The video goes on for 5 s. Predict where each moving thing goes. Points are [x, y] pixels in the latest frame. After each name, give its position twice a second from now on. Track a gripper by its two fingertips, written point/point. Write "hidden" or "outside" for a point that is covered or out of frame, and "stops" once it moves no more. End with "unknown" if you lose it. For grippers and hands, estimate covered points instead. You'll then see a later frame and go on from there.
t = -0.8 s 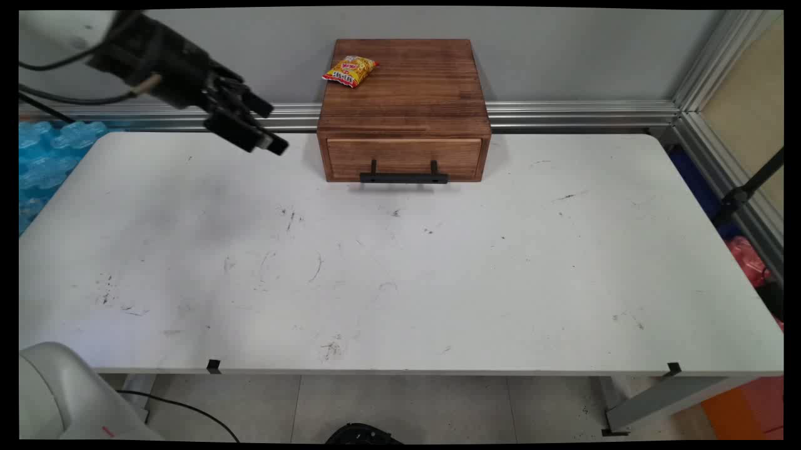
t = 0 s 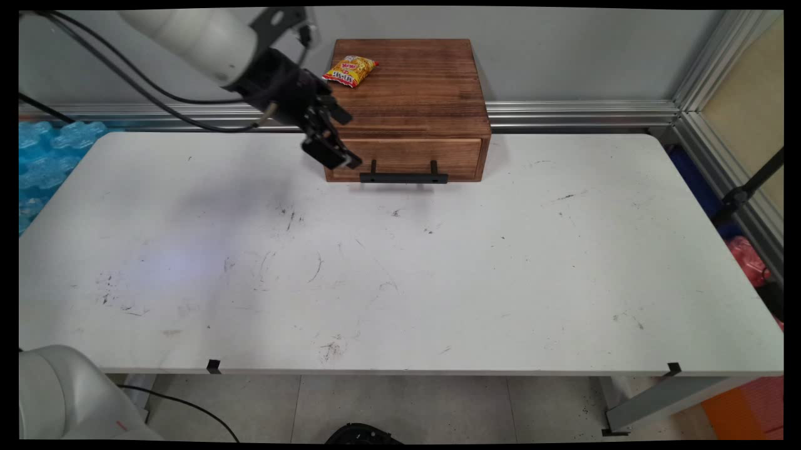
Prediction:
wooden drawer with black handle: [404, 117] [404, 117] [404, 117] [404, 117] [404, 117] [404, 117] [404, 120] [404, 123] [404, 127] [404, 134] [405, 142]
black robot gripper: [357, 162]/[347, 119] [372, 174]/[364, 130] [387, 185]/[381, 141] [395, 191]/[389, 148] [402, 201]/[396, 159] [402, 209]/[397, 167] [404, 217]/[398, 173] [406, 224]/[400, 179] [409, 231]/[401, 186] [411, 242]/[402, 195] [411, 255]/[401, 207]

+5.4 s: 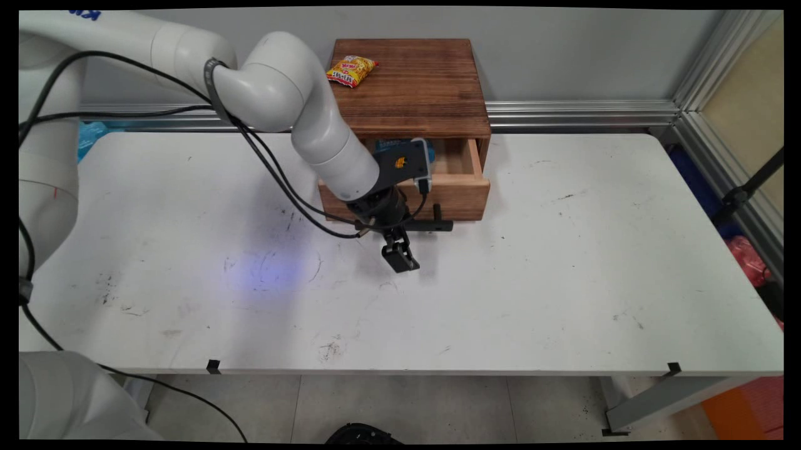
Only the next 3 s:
wooden drawer with black handle: [405, 150] [405, 162] [405, 173] [406, 182] [407, 193] [407, 203] [407, 206]
blue box: [405, 151] [405, 162] [405, 171] [405, 181] [405, 191] [405, 199] [405, 202]
orange snack packet: [402, 166] [402, 178] [402, 189] [402, 199] [403, 211] [403, 221] [403, 224]
black robot gripper: [411, 266]/[400, 217] [408, 285]/[398, 233] [407, 301]/[397, 247] [405, 316]/[397, 260] [405, 333]/[396, 275] [403, 347]/[395, 288] [398, 352]/[390, 292]

